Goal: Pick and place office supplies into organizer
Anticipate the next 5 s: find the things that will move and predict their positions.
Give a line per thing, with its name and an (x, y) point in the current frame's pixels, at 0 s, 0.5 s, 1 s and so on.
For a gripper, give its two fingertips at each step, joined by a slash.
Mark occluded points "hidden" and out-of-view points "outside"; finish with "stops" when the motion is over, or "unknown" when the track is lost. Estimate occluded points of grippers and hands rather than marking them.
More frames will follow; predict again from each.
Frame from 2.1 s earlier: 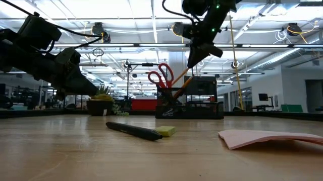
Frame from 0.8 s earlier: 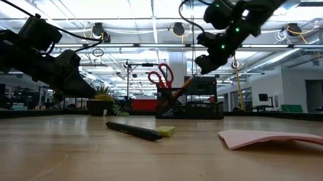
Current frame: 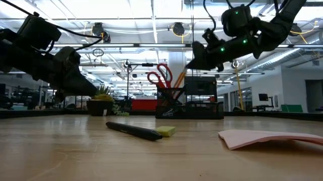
robot's right gripper: (187, 68)/(187, 68) (192, 72)/(192, 72) (193, 47)/(193, 47) (208, 68)/(208, 68) outside (175, 1)/(178, 10) (172, 40)/(177, 46) (216, 72)/(217, 71) (273, 72)/(273, 71) outside outside

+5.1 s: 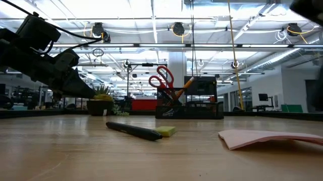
pink sticky notes: (274, 138) (272, 138) (270, 137) (255, 124) (231, 102) (207, 79) (208, 82) (209, 84) (206, 92) (204, 102) (204, 110)
robot's right gripper: outside/(316, 112) outside/(287, 102) (304, 157)/(278, 131) (265, 134)/(264, 132) (231, 98)/(231, 98) (212, 69)/(212, 69) (220, 61)/(220, 61) (214, 76)/(214, 76) (208, 86)/(208, 86) (206, 94)/(206, 94) (204, 100)/(203, 95)

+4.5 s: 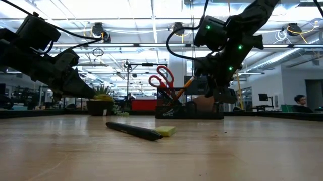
pink sticky notes: (204, 103) (204, 110) (204, 115) stops
robot's right gripper: (206, 95)/(206, 94) (204, 100)/(203, 95) (196, 88)/(198, 80) (183, 64)/(188, 68) (174, 65)/(180, 71) (162, 74)/(168, 80) (148, 60)/(155, 68) (135, 71)/(144, 76) (148, 73)/(155, 75) (172, 68)/(177, 69) (194, 14)/(194, 28)

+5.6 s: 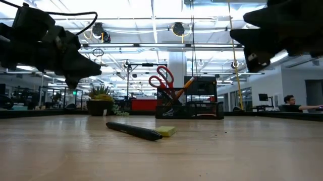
black pen: (134, 131) (134, 131) (134, 131) (134, 131) (134, 131) (134, 131) (134, 131) (134, 131) (139, 131) (153, 129) (166, 118)
yellow eraser: (165, 131) (165, 131) (165, 131) (165, 131) (165, 131) (165, 131) (165, 131) (165, 131) (165, 131) (174, 130) (183, 128)
robot's left gripper: (102, 72)/(101, 68) (89, 70)/(84, 65) (85, 64)/(76, 59) (99, 35)/(89, 31) (75, 49)/(59, 46) (111, 87)/(90, 85) (127, 119)/(96, 119) (131, 127)/(102, 129) (127, 129)/(113, 130) (131, 130)/(127, 130) (143, 121)/(140, 121)
robot's right gripper: (246, 19)/(234, 33) (254, 31)/(246, 39) (257, 66)/(250, 70) (240, 51)/(239, 58) stops

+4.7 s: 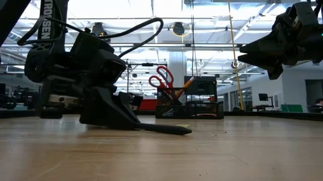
black pen: (159, 128) (171, 111) (170, 100) (163, 75) (159, 61) (160, 64) (162, 74) (160, 81) (160, 84) (159, 87) (159, 88)
yellow eraser: (179, 129) (186, 128) stops
robot's left gripper: (137, 127)/(132, 127) (148, 114)/(144, 113) (154, 105)/(152, 103) (149, 74)/(149, 73) (150, 47)/(151, 46) (152, 58)/(152, 58) (154, 66)/(155, 66) (158, 67)/(158, 67) (163, 66)/(163, 66) (179, 35)/(179, 35) (164, 47)/(164, 47)

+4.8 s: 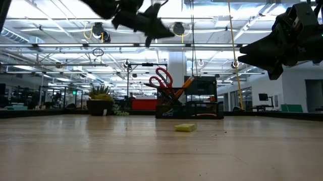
black pen: (159, 88) (159, 88) (159, 88) (159, 88) (159, 88) (162, 89) (167, 89) (171, 89) (171, 89) (168, 95) (168, 98)
robot's left gripper: (175, 35)/(175, 35) (152, 68)/(152, 68) (140, 87)/(140, 87) (146, 95)/(146, 95) (153, 88)/(153, 88) (154, 85)/(154, 85) (162, 79)/(162, 79) (171, 78)/(171, 78) (171, 78)/(171, 78) (163, 68)/(163, 68) (148, 83)/(151, 82)

